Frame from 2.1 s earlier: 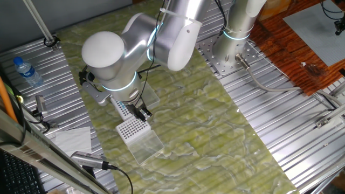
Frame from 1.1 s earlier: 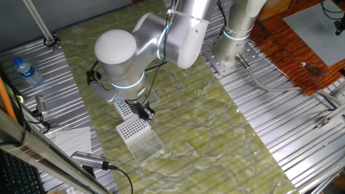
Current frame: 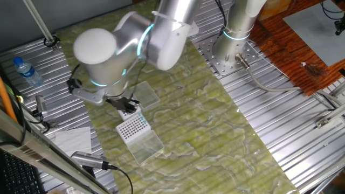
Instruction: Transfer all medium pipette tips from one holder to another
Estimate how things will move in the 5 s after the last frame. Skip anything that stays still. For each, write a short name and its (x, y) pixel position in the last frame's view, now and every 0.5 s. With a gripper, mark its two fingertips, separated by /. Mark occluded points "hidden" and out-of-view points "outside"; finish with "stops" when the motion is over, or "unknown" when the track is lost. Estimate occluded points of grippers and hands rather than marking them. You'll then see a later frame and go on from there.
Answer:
blue pipette tip: hidden hidden (123, 107) (124, 107) (124, 107) (122, 107) (122, 107) (128, 112) (134, 117) (143, 121) (143, 124)
gripper: (131, 112)/(126, 111) (125, 110)/(120, 109) (126, 109)/(121, 109) (127, 109)/(122, 108) (128, 108)/(124, 107) (125, 108)/(123, 107) (121, 106)/(120, 106) (122, 109)/(121, 108) (129, 113)/(128, 112) (138, 119)/(137, 118) (139, 124)/(138, 123)

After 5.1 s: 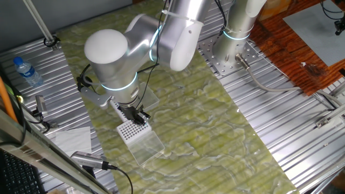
gripper: (139, 124)/(138, 123) (140, 125)/(138, 124) (139, 125)/(138, 125) (139, 126)/(138, 125) (139, 125)/(138, 125) (142, 116)/(133, 112) (137, 105)/(128, 103) (129, 104)/(120, 102) (126, 106)/(117, 104) stops

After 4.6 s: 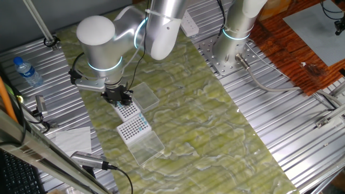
blue pipette tip: (120, 105) (120, 103) (120, 102) (120, 101) (120, 102) (121, 102) (125, 108) (132, 116) (136, 120) (137, 121) (138, 122)
gripper: (126, 107)/(117, 105) (124, 107)/(119, 106) (124, 106)/(119, 106) (121, 101)/(120, 101) (120, 100)/(118, 100) (119, 100)/(117, 100) (123, 106)/(121, 105) (131, 118)/(129, 118) (133, 120)/(132, 120) stops

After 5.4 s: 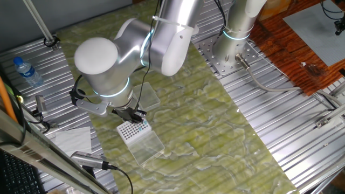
gripper: (136, 122)/(134, 122) (136, 123)/(135, 123) (137, 122)/(136, 122) (138, 120)/(131, 119) (132, 106)/(126, 105) (134, 99)/(129, 99) stops

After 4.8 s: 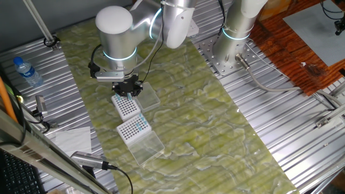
blue pipette tip: (130, 97) (129, 97) (127, 97) (127, 99) (130, 106) (133, 113) (135, 117) stops
gripper: (132, 98)/(128, 98) (131, 97)/(129, 97) (129, 95)/(127, 95) (127, 101)/(125, 101) (130, 110)/(129, 110) (131, 115)/(130, 115) (131, 116)/(130, 116) stops

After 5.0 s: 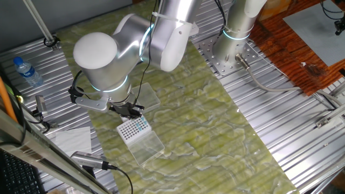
blue pipette tip: hidden hidden hidden hidden hidden (118, 98) (118, 98) (118, 98) (116, 97) (115, 97) (122, 104)
gripper: (133, 118)/(131, 118) (134, 117)/(131, 117) (134, 112)/(124, 111) (127, 103)/(117, 103) (123, 102)/(114, 102) (123, 100)/(114, 100) (122, 100)/(116, 100) (119, 99)/(118, 99) (117, 98)/(116, 98) (117, 98)/(115, 98) (122, 109)/(120, 108)

